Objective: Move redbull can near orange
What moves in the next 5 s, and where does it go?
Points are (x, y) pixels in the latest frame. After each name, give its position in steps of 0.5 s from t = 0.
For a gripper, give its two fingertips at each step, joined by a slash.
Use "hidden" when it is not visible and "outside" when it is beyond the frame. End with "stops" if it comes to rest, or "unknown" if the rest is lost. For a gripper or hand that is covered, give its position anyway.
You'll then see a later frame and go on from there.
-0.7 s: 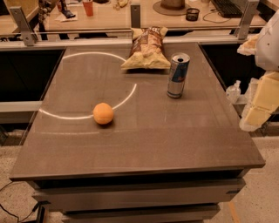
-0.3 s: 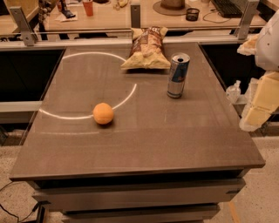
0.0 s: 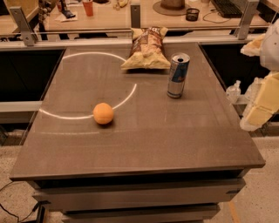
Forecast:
robot gripper: (245, 126)/(243, 51) (245, 130)/(257, 70) (241, 131)/(256, 77) (235, 130)/(249, 78) (229, 129)/(243, 79) (220, 128)/(235, 80) (206, 124)/(224, 78) (192, 117)/(213, 75) (181, 108)/(203, 72) (172, 101)/(195, 69) (167, 94)/(187, 67)

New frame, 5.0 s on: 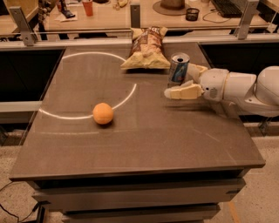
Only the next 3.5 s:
blue and silver Red Bull can: (178, 75) (181, 72) (177, 72) (169, 73) (157, 78) (143, 84) (134, 90) (129, 94)
robot gripper: (167, 94)/(187, 67) (170, 84)/(184, 69) (167, 82)/(178, 70) (159, 84)/(170, 70) (147, 90)/(158, 74) (134, 98)/(145, 80) (126, 104)/(136, 85) (122, 107)/(132, 88)

